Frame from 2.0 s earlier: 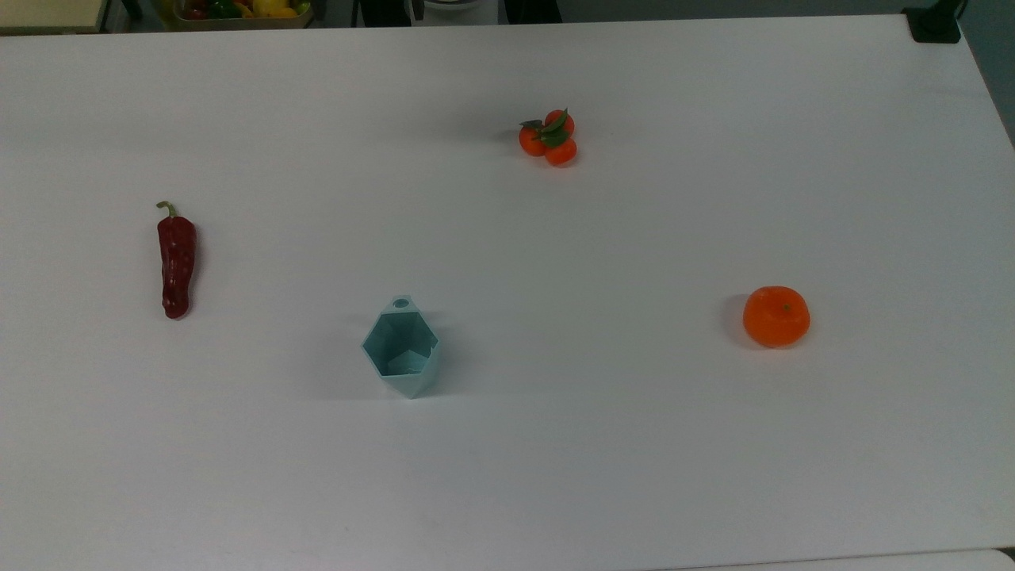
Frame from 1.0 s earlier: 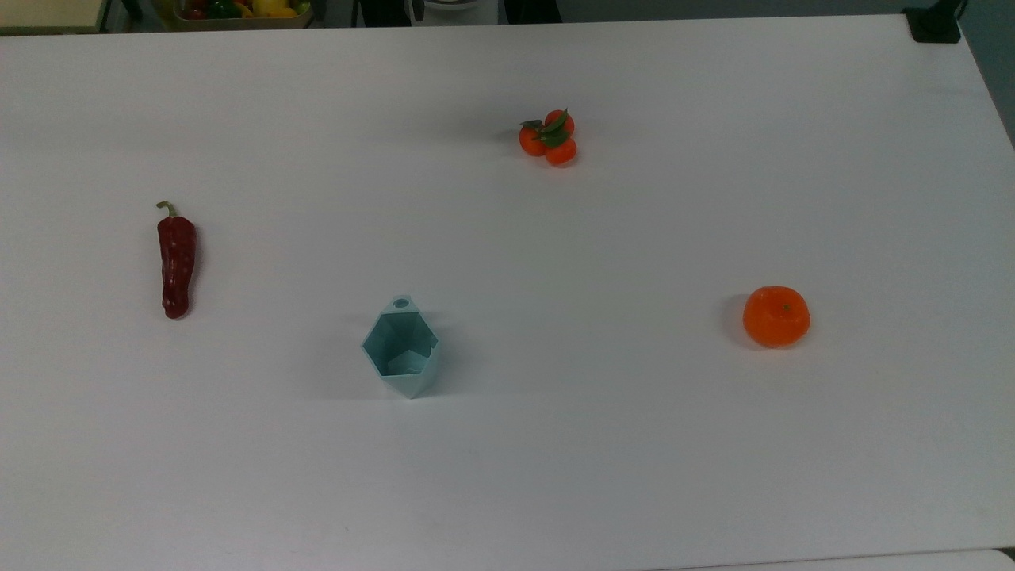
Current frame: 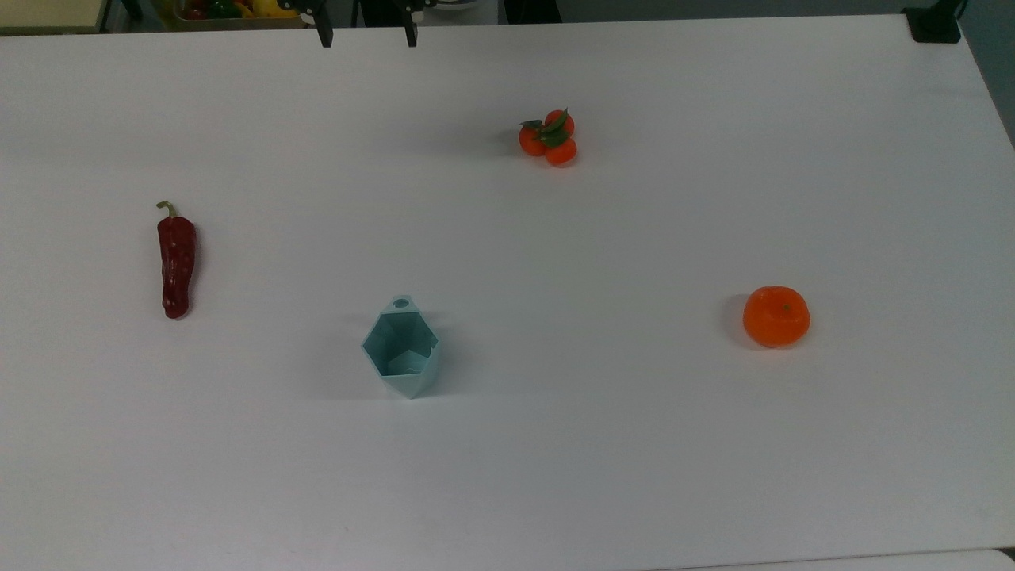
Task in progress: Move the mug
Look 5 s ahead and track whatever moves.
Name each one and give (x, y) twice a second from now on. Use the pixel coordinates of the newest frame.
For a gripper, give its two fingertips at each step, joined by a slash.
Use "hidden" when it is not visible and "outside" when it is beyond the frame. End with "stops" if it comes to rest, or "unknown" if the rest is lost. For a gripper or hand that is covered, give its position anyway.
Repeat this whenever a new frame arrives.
gripper: (330, 43)/(409, 42) (328, 108)/(405, 107) (331, 192)/(402, 193) (339, 245)/(405, 246) (349, 276)/(411, 277) (362, 299)/(422, 299) (387, 312)/(436, 311) (394, 320)/(432, 319) (401, 326)/(425, 326) (403, 328)/(422, 328) (396, 321)/(415, 321)

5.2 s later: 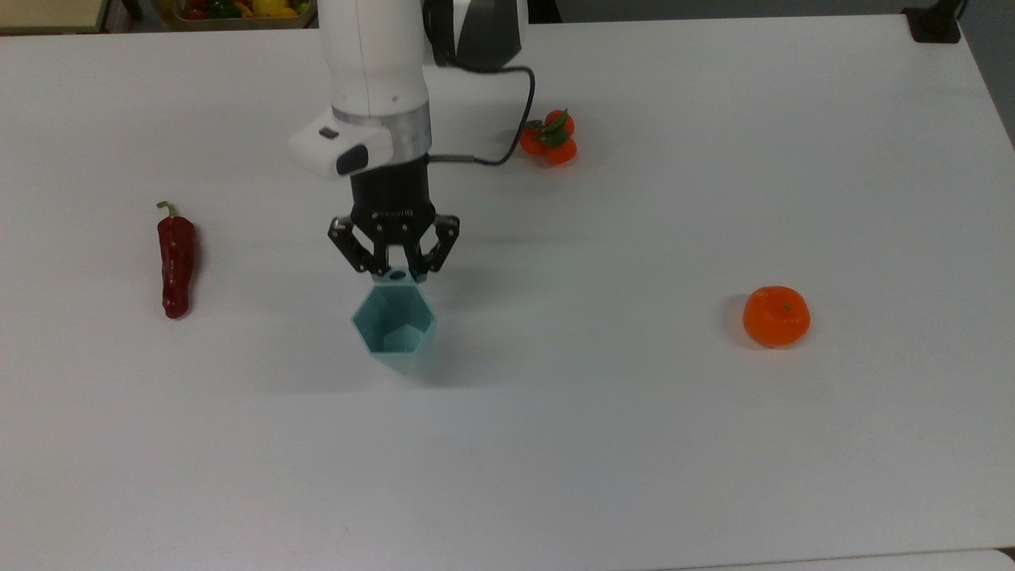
light blue hexagonal mug: (396, 324) (367, 182) (375, 109) (387, 123) (390, 136) (387, 146) stops
gripper: (393, 301)/(413, 300) (365, 151)/(386, 152) (366, 78)/(385, 76) (376, 98)/(393, 96) (378, 113)/(394, 111) (376, 120)/(392, 118) (358, 118)/(400, 115) (339, 101)/(405, 95) outside outside outside

